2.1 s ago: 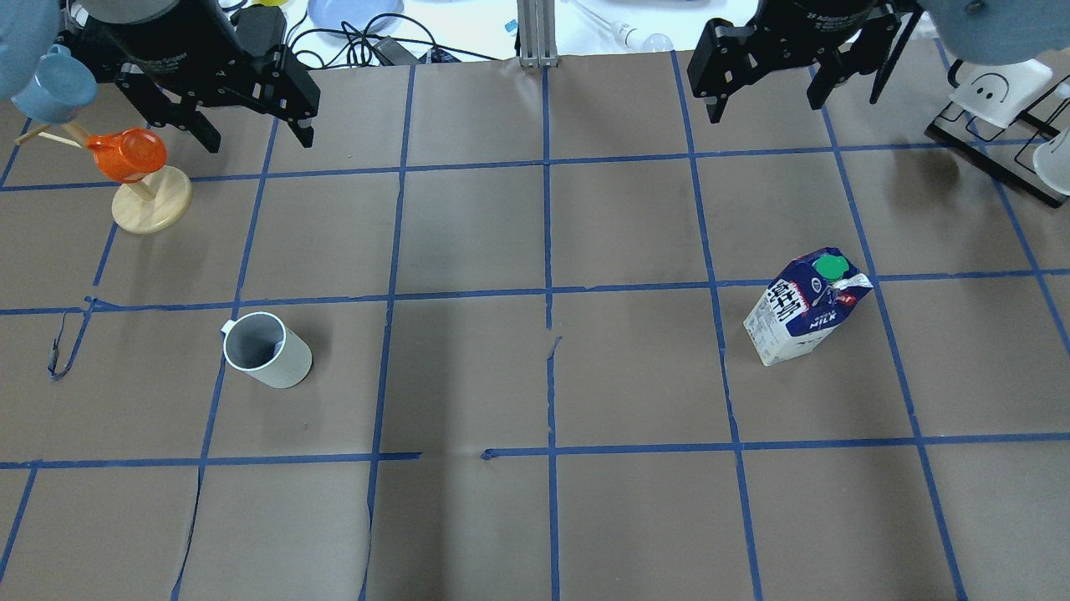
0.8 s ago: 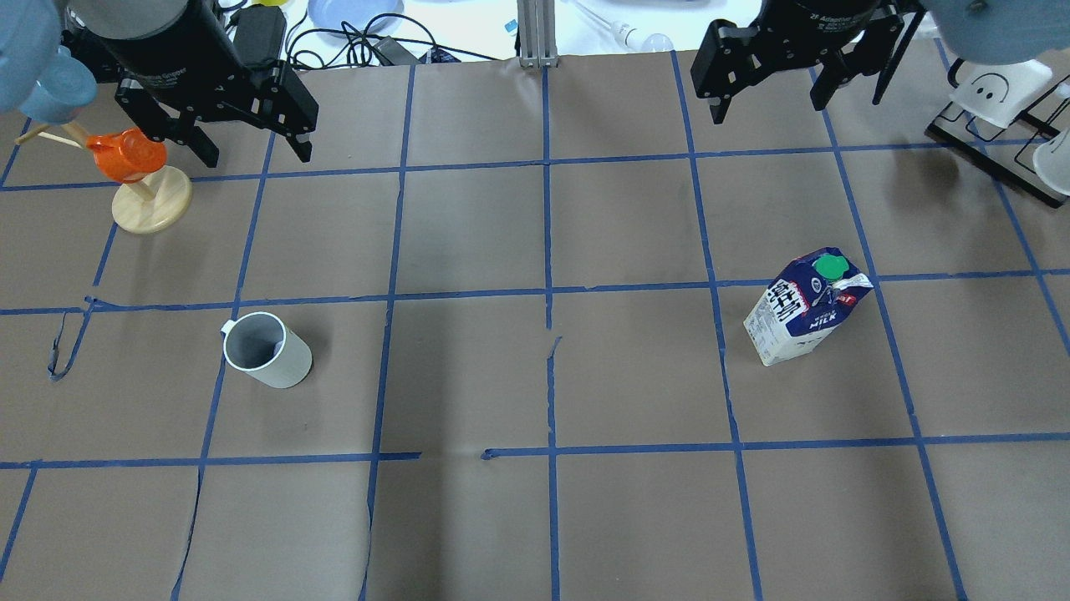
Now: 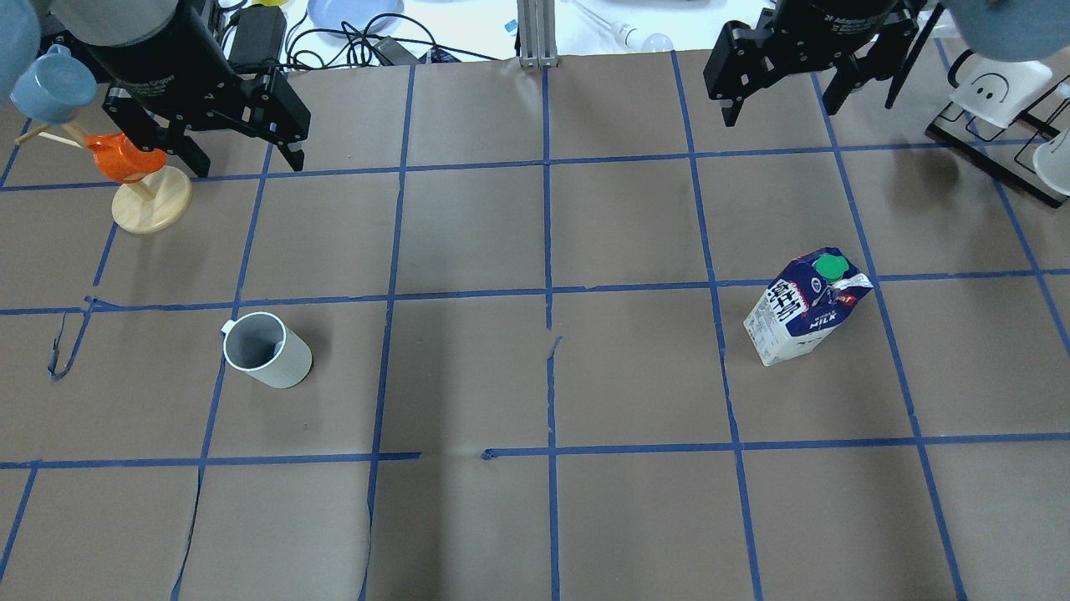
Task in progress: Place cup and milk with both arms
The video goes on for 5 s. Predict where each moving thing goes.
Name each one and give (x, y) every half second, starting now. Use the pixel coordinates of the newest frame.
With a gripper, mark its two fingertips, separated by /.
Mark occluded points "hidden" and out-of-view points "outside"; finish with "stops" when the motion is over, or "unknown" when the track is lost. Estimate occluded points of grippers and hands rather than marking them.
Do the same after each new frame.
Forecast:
white mug: (267, 349) (267, 349) (267, 349) (267, 349) (267, 349) (267, 349) (267, 349) (267, 349) (271, 324) (321, 284) (395, 240)
robot's left gripper: (210, 171)/(297, 164) (208, 176)/(295, 169) (188, 193)/(273, 185) (138, 246)/(217, 227) (163, 313)/(234, 291) (181, 355)/(247, 333) (200, 373)/(262, 350) (227, 364)/(261, 351) (246, 334)/(248, 333) (278, 239)/(281, 238) (356, 196)/(359, 194)
robot's right gripper: (731, 117)/(823, 107) (731, 118)/(824, 108) (731, 119)/(824, 109) (731, 122)/(823, 112) (731, 124)/(822, 114) (735, 130)/(826, 120) (740, 132)/(830, 123) (766, 175)/(850, 163) (771, 174)/(855, 162) stops

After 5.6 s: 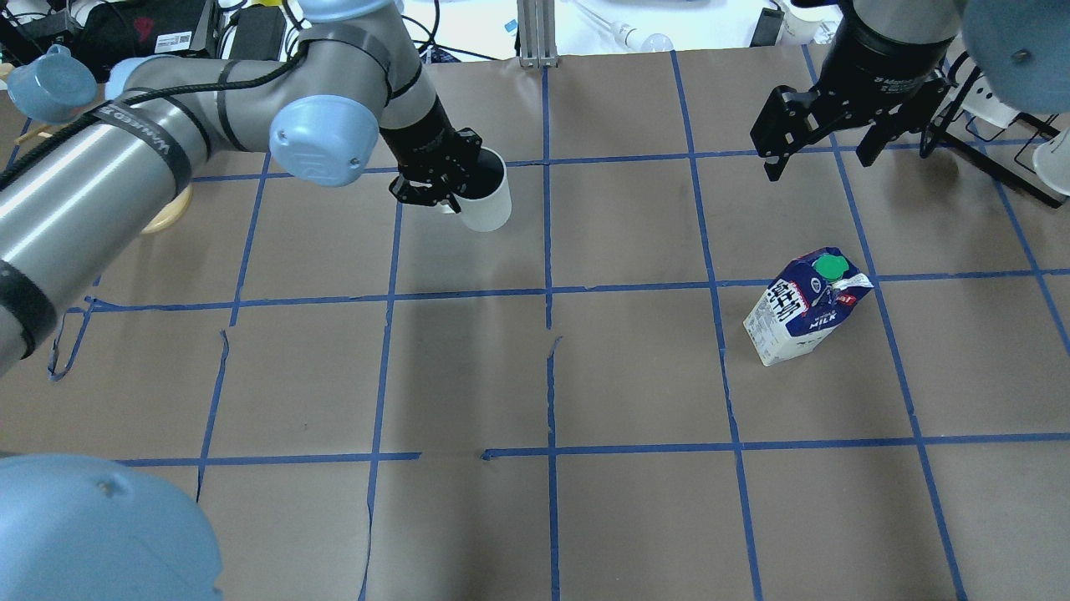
white mug: (478, 190) (513, 212) (536, 228) stops
blue and white milk carton: (806, 307) (806, 307) (806, 307) (806, 307) (806, 307) (806, 307) (806, 306) (806, 299) (740, 226) (677, 202) (625, 209)
robot's left gripper: (455, 205)/(457, 203) (512, 237)/(514, 235) (525, 243)/(528, 240) (494, 240)/(533, 212) (396, 175)/(461, 149) (298, 137)/(371, 113) (240, 143)/(316, 115) (229, 165)/(307, 137) (213, 184)/(296, 165) (216, 191)/(299, 175) (226, 197)/(309, 182)
robot's right gripper: (773, 172)/(858, 159) (773, 171)/(858, 158) (772, 172)/(857, 159) (772, 173)/(857, 160) (780, 189)/(862, 175) (797, 252)/(869, 239) (789, 294)/(853, 282) (806, 280)/(833, 275) (758, 195)/(784, 192) (646, 171)/(671, 172) (612, 191)/(637, 193)

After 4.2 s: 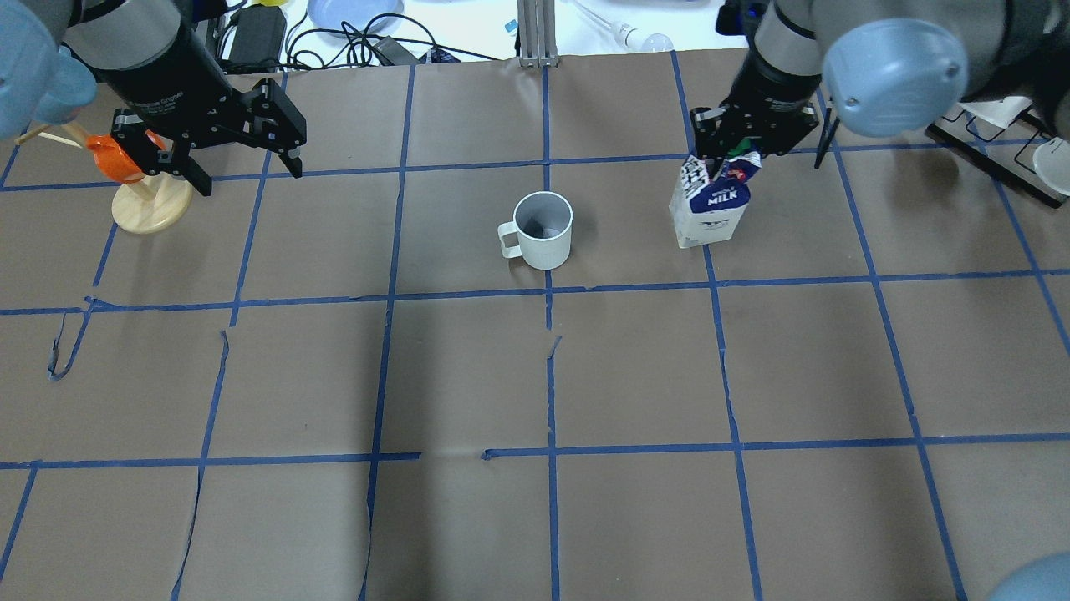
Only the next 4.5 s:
blue and white milk carton: (711, 197) (658, 204) (623, 211) stops
robot's right gripper: (714, 172)/(740, 171) (626, 177)/(651, 179) (609, 196)/(634, 197) (601, 179)/(653, 182) (650, 149)/(730, 151) (679, 154)/(768, 152) stops

